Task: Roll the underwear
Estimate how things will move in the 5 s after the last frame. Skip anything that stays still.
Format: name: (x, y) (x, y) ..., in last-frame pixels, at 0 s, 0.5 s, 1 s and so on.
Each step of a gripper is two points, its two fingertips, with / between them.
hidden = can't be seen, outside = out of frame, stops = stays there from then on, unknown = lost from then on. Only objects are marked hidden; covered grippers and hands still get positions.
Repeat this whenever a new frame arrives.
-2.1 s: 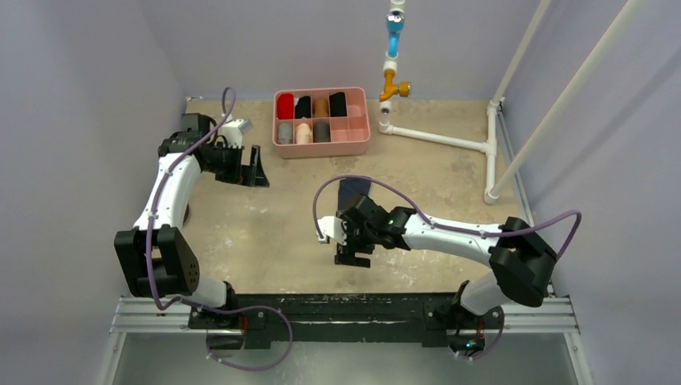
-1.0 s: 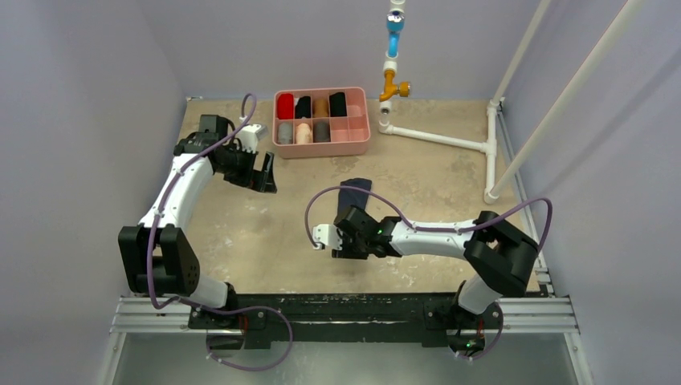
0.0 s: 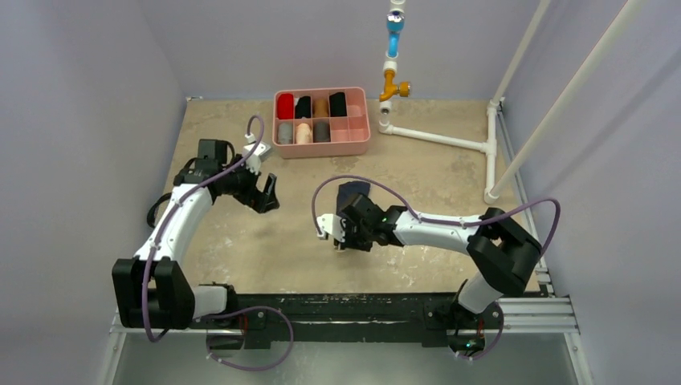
robot's left gripper: (257, 190)/(279, 205) (285, 197)/(299, 223) (334, 217)/(333, 250) (356, 231)/(348, 261) (356, 230)/(351, 254) (352, 238)/(349, 252) (350, 245)/(350, 247) (349, 246)/(348, 248) (349, 246)/(349, 247) (350, 235)/(350, 237) (351, 234)/(352, 234)
robot's right gripper: (351, 245)/(351, 241) (353, 229)/(354, 226) (353, 235)/(353, 235) (355, 242)/(356, 242) (357, 244)/(357, 244) (357, 245)/(358, 245) (358, 244)/(358, 244) (359, 236)/(360, 233) (376, 217)/(378, 213) (385, 208)/(390, 200) (381, 216)/(387, 202)

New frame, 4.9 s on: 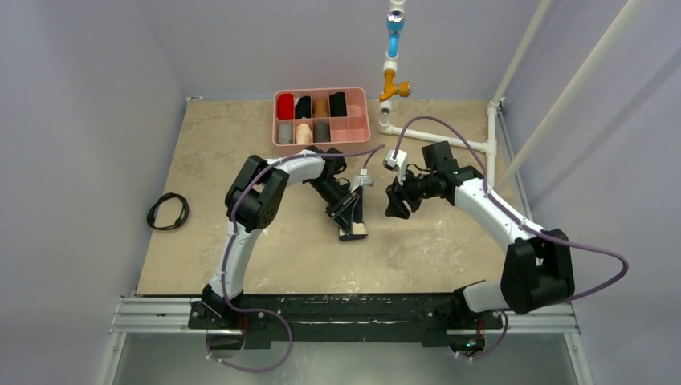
dark navy underwear: (352, 215) (352, 215) hidden hidden hidden hidden (342, 235) (329, 242) (328, 244) (336, 244) (346, 238)
robot's left gripper: (351, 234)/(352, 234) (351, 233)/(352, 233) (351, 233)/(351, 233) (351, 234)/(351, 234) (346, 234)/(350, 232) (336, 227)/(341, 226) (311, 211)/(318, 212) (274, 210)/(282, 211) (254, 213)/(264, 219) (281, 222)/(287, 234) (316, 229)/(317, 244)
robot's right gripper: (385, 213)/(390, 201) (360, 230)/(363, 212) (355, 240)/(355, 222) (355, 237)/(354, 228) (354, 237)/(354, 232) (352, 248)/(352, 243) (346, 255)/(345, 250) (335, 264)/(335, 260) (334, 265)/(335, 263) (340, 262)/(342, 261) (350, 252)/(352, 252)

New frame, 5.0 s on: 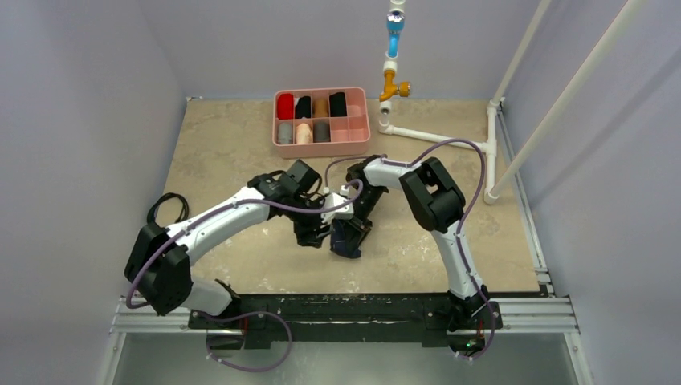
dark navy underwear: (347, 237) (348, 236) (350, 235) (354, 233) (365, 229) (375, 225) (381, 221) (381, 225) (388, 224) (391, 222) (382, 222)
robot's left gripper: (319, 229)/(321, 245) (341, 229)/(341, 254) (341, 237)/(342, 257) (346, 246)/(347, 249) (356, 246)/(356, 249) (365, 238)/(365, 240) (369, 235)/(370, 237) (368, 240)/(368, 242) (375, 238)/(376, 239) (378, 236)/(379, 238) (369, 238)/(370, 239)
robot's right gripper: (350, 252)/(352, 251) (351, 251)/(353, 250) (353, 251)/(355, 250) (357, 251)/(358, 250) (365, 251)/(368, 250) (373, 239)/(381, 239) (378, 233)/(387, 234) (383, 227)/(392, 222) (393, 224)/(401, 217) (401, 224)/(408, 216) (407, 212)/(417, 209)

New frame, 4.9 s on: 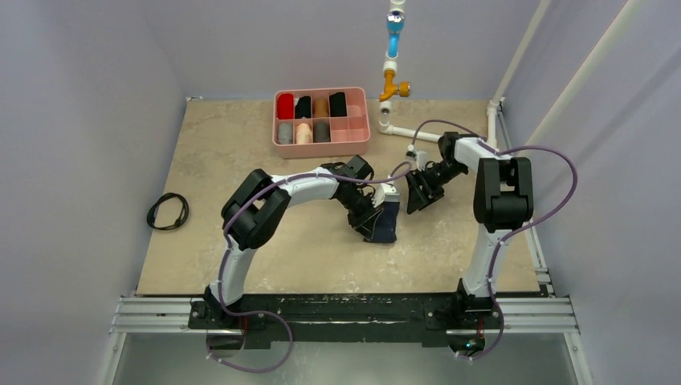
dark navy underwear: (382, 222) (380, 221) (374, 221) (368, 224) (368, 224) (368, 226) (368, 227) (366, 228) (362, 227) (363, 228) (365, 232)
robot's left gripper: (369, 238)/(370, 240) (367, 238)/(367, 239) (362, 237)/(363, 237) (359, 240)/(360, 240) (358, 242)/(360, 241) (358, 241)/(359, 240) (346, 231)/(352, 228) (317, 206)/(323, 205) (297, 203)/(304, 207) (328, 214)/(332, 231) (353, 224)/(355, 244)
robot's right gripper: (408, 213)/(418, 209) (408, 207)/(419, 201) (407, 212)/(417, 198) (377, 235)/(381, 213) (370, 247)/(371, 224) (370, 240)/(370, 236) (369, 241)/(369, 236) (366, 243)/(366, 237) (364, 238)/(365, 235) (365, 239)/(365, 238) (365, 243)/(366, 243)

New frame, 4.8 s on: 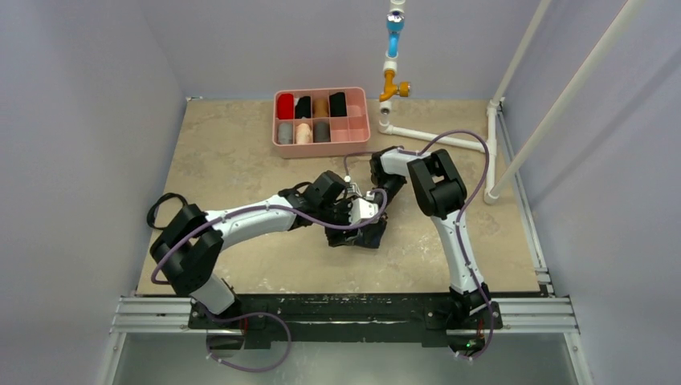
robot's left gripper: (351, 224)/(352, 242) (359, 226)/(360, 246) (360, 236)/(360, 243) (361, 238)/(362, 243) (362, 240)/(363, 244) (368, 239)/(368, 243) (371, 236)/(371, 241) (371, 236)/(371, 240) (368, 235)/(369, 237) stops
robot's right gripper: (365, 243)/(366, 243) (365, 243)/(366, 243) (365, 243)/(366, 243) (367, 242)/(369, 242) (371, 238)/(375, 237) (380, 230)/(383, 227) (392, 222)/(396, 220) (408, 210)/(412, 205) (418, 210)/(426, 202) (420, 221)/(429, 210) (396, 230)/(402, 212)

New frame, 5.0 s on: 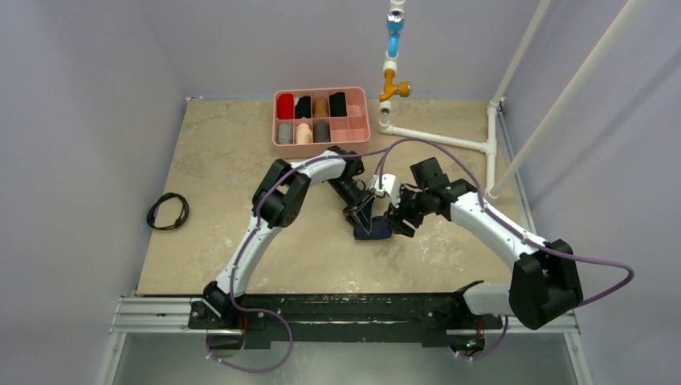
dark navy underwear: (373, 228) (373, 228) (373, 228) (371, 228) (369, 228) (367, 228) (365, 230) (363, 233) (362, 236) stops
robot's left gripper: (368, 235)/(371, 235) (368, 235)/(371, 235) (368, 236)/(370, 235) (364, 235)/(369, 233) (356, 230)/(365, 226) (342, 223)/(351, 219) (313, 211)/(322, 211) (300, 202)/(309, 208) (336, 212)/(340, 230) (351, 223)/(353, 243) (359, 229)/(359, 248)
robot's right gripper: (394, 231)/(399, 212) (378, 242)/(381, 221) (377, 240)/(379, 223) (376, 235)/(377, 230) (373, 235)/(373, 228) (371, 235)/(371, 229) (370, 234)/(371, 228) (368, 233)/(368, 230) (368, 245)/(368, 245) stops

